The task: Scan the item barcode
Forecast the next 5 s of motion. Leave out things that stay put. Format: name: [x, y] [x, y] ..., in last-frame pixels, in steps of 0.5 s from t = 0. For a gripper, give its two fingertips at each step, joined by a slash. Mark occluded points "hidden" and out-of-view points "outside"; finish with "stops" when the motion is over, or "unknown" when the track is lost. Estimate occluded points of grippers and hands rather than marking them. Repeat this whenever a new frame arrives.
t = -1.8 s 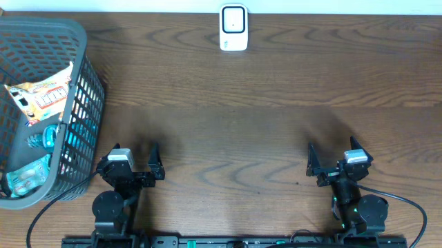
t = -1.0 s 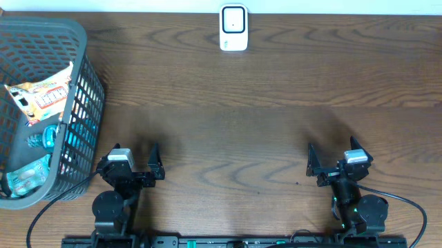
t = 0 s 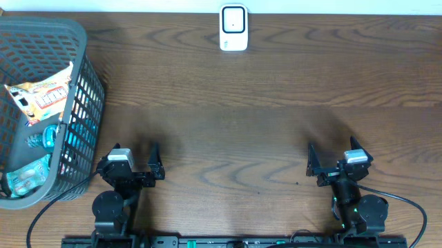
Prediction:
robot's left gripper: [120, 145]/[155, 144] [120, 145]/[155, 144] [120, 145]/[155, 144] [120, 145]/[155, 144] [120, 145]/[155, 144] [122, 137]/[159, 140] [78, 79]/[130, 79] [44, 57]/[100, 49] outside [14, 187]/[20, 150] [34, 194]/[30, 161]

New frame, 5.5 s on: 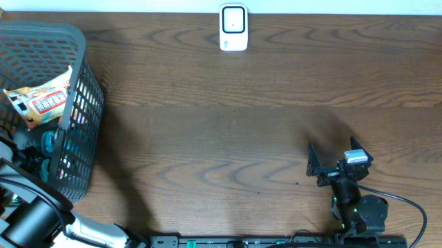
teal wipes packet: [30, 180] [29, 175] [61, 107] [141, 88] [210, 110] [199, 126] [187, 123] [184, 125] [179, 129] [167, 139] [167, 139]
robot's left gripper: [40, 195]/[35, 169] [31, 185]/[30, 175] [9, 106]/[7, 94] [162, 105]/[171, 101] [218, 118]/[228, 117] [182, 129]/[192, 128] [166, 130]/[191, 129] [178, 111]/[179, 111] [186, 128]/[187, 128] [162, 117]/[196, 112] [68, 97]/[111, 76]

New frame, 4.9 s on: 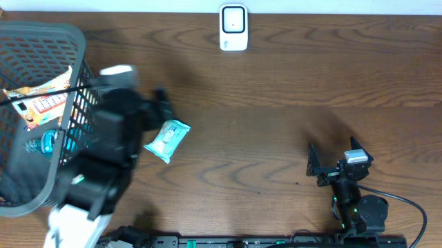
small dark green box: hidden [66, 167] [66, 167] hidden hidden hidden hidden hidden [160, 77] hidden hidden
robot's left gripper: [109, 97]/[151, 85] [13, 171]/[22, 127] [43, 182]/[46, 146] [57, 188]/[61, 155] [64, 188]/[67, 157] [62, 180]/[65, 160] [36, 163]/[36, 141] [52, 95]/[56, 76] [170, 96]/[188, 88] [199, 127]/[217, 129] [188, 128]/[206, 132]

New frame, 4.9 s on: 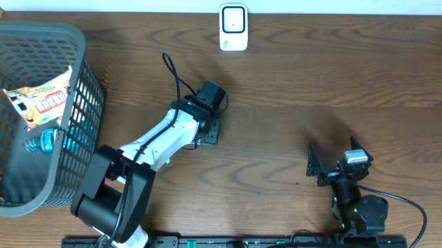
robot's left gripper: [191, 130]/[209, 134] [174, 116]/[192, 119] [177, 126]/[196, 127] [172, 139]/[190, 139] [180, 135]/[198, 138] [173, 93]/[208, 97] [27, 103]/[58, 70] [22, 150]/[30, 113] [51, 162]/[56, 133] [53, 165]/[58, 136] [57, 171]/[60, 142]

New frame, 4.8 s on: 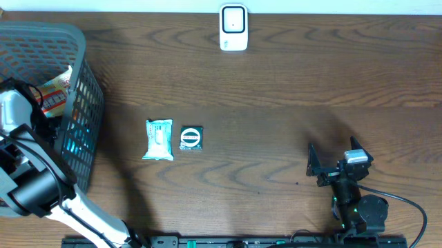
blue Listerine bottle: [59, 138] [59, 138] [55, 136] [50, 135] [29, 103] [80, 89] [169, 94] [213, 111] [217, 130] [217, 135] [220, 134]
robot's left gripper: [54, 170]/[59, 142] [57, 168]/[57, 140] [53, 161]/[55, 140] [38, 152]/[40, 128] [8, 131]/[8, 103] [54, 98]/[58, 76] [154, 87]/[170, 74] [215, 113]/[237, 107] [204, 124]/[226, 123] [203, 128]/[225, 127] [207, 127]/[228, 126]

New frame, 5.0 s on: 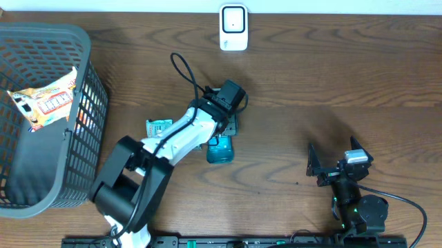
yellow and white printed bag: [46, 102] [46, 102] [46, 102] [46, 102] [46, 102] [46, 102] [40, 79] [116, 62] [168, 90] [219, 118] [250, 135]
robot's left gripper: [207, 127]/[228, 126] [204, 126]/[235, 131] [101, 68]/[148, 55] [14, 138]/[15, 94] [45, 114]/[37, 80] [60, 113]/[57, 97] [28, 91]/[28, 88] [121, 63]/[122, 60] [234, 107]/[237, 106] [232, 129]/[248, 128] [215, 91]/[249, 95]

